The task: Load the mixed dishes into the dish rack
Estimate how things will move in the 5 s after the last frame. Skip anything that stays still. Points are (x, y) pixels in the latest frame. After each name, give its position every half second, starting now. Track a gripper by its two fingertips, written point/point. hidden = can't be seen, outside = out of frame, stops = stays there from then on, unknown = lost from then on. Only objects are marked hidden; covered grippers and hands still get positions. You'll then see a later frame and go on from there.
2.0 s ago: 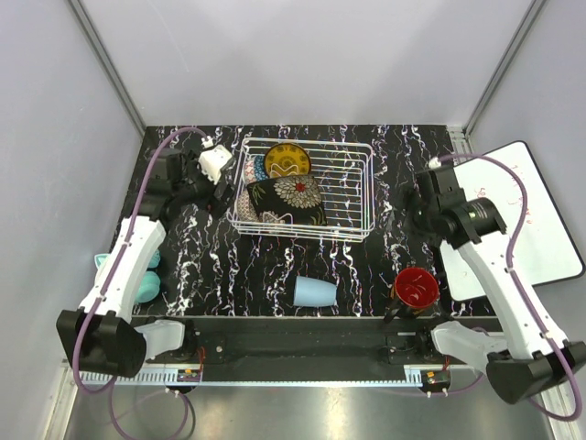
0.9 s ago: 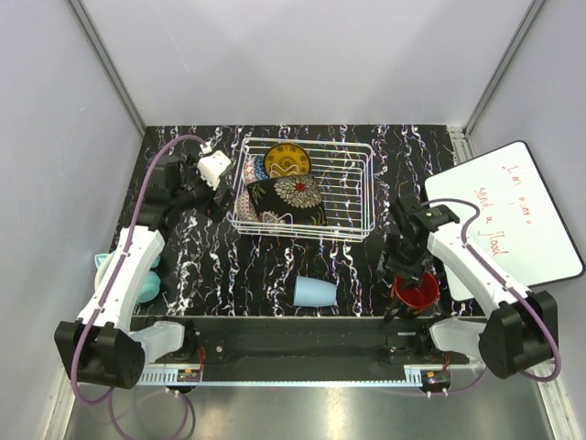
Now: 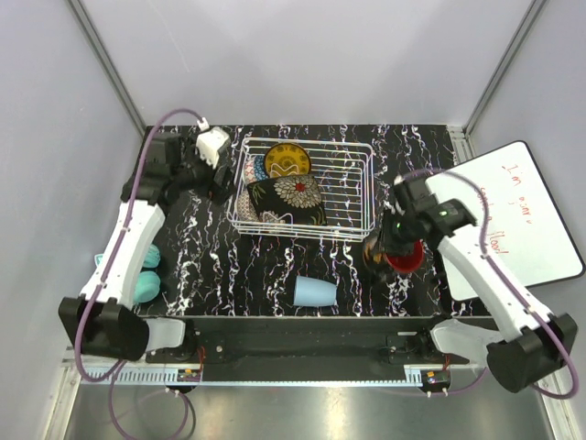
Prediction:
black skull mug with red interior: (393, 253) (341, 138) (320, 110) (307, 97) (300, 91) (301, 87) (301, 82) (303, 82) (308, 87) (311, 78) (325, 103)
robot's left gripper: (211, 170)/(235, 189) (246, 91)/(260, 100) (271, 129)/(276, 132) (290, 124)/(294, 127) (298, 127)/(303, 127) (299, 119)/(304, 117) (302, 116)/(303, 116) (303, 120)/(304, 119) (304, 127)/(304, 127) (300, 105)/(301, 106) (317, 128)/(319, 130)
robot's right gripper: (373, 252)/(377, 253) (332, 144)/(335, 144) (308, 115)/(309, 115) (305, 103)/(305, 103) (297, 97)/(297, 97) (293, 95)/(293, 95) (294, 92)/(294, 91) (295, 98)/(296, 97) (292, 119)/(300, 115) (321, 172)/(337, 171) (390, 188)/(413, 179)

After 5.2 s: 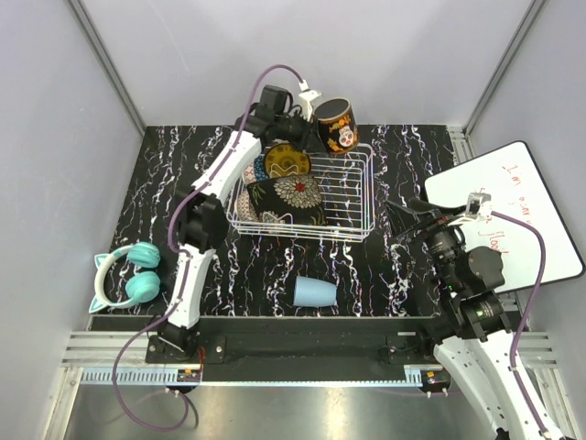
black skull mug with red interior: (335, 126) (344, 143) (341, 156) (340, 166) (341, 173) (344, 177) stops
robot's left gripper: (324, 148)/(326, 149) (330, 157)/(331, 159) (324, 168)/(326, 171) (320, 182)/(322, 185) (323, 186)/(324, 188) (321, 177)/(329, 194) (321, 166)/(331, 187) (278, 95)/(298, 119) (219, 140)/(244, 160) (223, 164)/(246, 183) (223, 160)/(247, 179)
robot's right gripper: (385, 200)/(409, 198) (391, 201)/(416, 203) (390, 202)/(416, 205) (387, 201)/(413, 205) (387, 202)/(413, 206) (388, 201)/(414, 205) (388, 203)/(413, 209) (345, 220)/(378, 217) (329, 235)/(360, 231) (300, 268)/(326, 249) (294, 279)/(318, 256)

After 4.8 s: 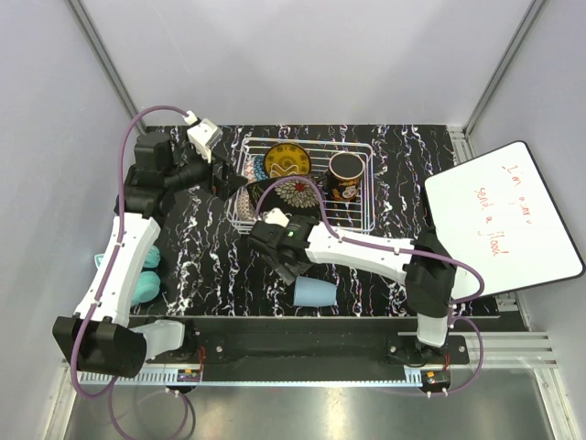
light blue cup: (315, 291) (318, 292) (331, 291) (344, 286) (333, 264) (334, 191) (334, 149) (326, 135) (326, 135) (316, 135) (315, 135)
robot's left gripper: (223, 160)/(246, 179) (224, 161)/(247, 180) (224, 161)/(248, 179) (227, 161)/(249, 179) (225, 150)/(248, 170) (257, 137)/(267, 153) (291, 113)/(282, 119) (298, 120)/(288, 127) (306, 118)/(299, 123) (322, 128)/(314, 135) (324, 131)/(318, 136)
robot's right gripper: (297, 273)/(323, 251) (294, 285)/(318, 262) (321, 291)/(342, 273) (348, 287)/(354, 282) (346, 268)/(347, 268) (361, 181)/(361, 181) (343, 157)/(343, 157) (329, 145)/(329, 145) (329, 145)/(329, 145) (317, 145)/(317, 145) (316, 144)/(316, 144)

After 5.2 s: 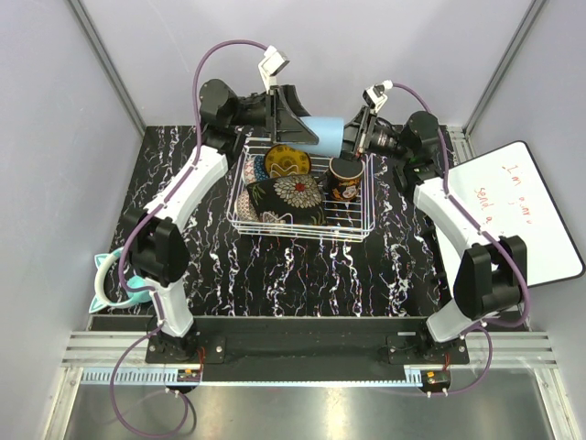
light blue cup: (316, 136) (309, 129) (343, 165) (344, 183) (344, 202) (346, 207) stops
robot's left gripper: (324, 132)/(318, 137) (315, 124)/(311, 132) (332, 155)/(343, 174) (332, 171)/(339, 193) (337, 199)/(339, 221) (339, 205)/(340, 226) (339, 198)/(341, 225) (337, 188)/(342, 215) (286, 118)/(306, 146) (236, 178)/(260, 195) (208, 165)/(235, 174)
robot's right gripper: (317, 143)/(317, 147) (358, 170)/(362, 178) (390, 197)/(403, 201) (399, 209)/(414, 216) (400, 215)/(415, 222) (401, 217)/(415, 224) (401, 217)/(415, 224) (400, 217)/(416, 224) (394, 210)/(416, 222) (388, 200)/(414, 212) (357, 186)/(387, 190)

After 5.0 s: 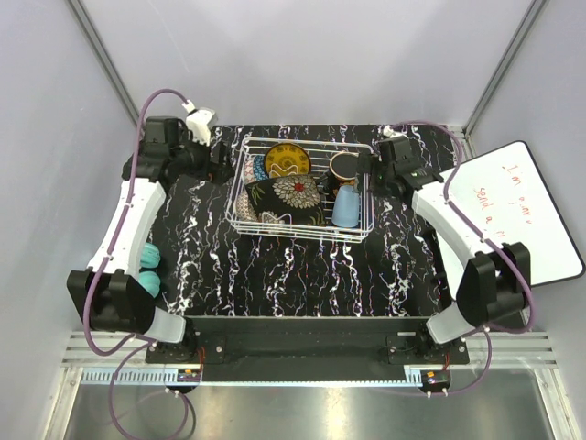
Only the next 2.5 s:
robot's right gripper: (357, 185)/(387, 190) (358, 181)/(388, 184) (356, 186)/(386, 188) (352, 191)/(382, 194) (353, 201)/(383, 205) (358, 196)/(390, 200)

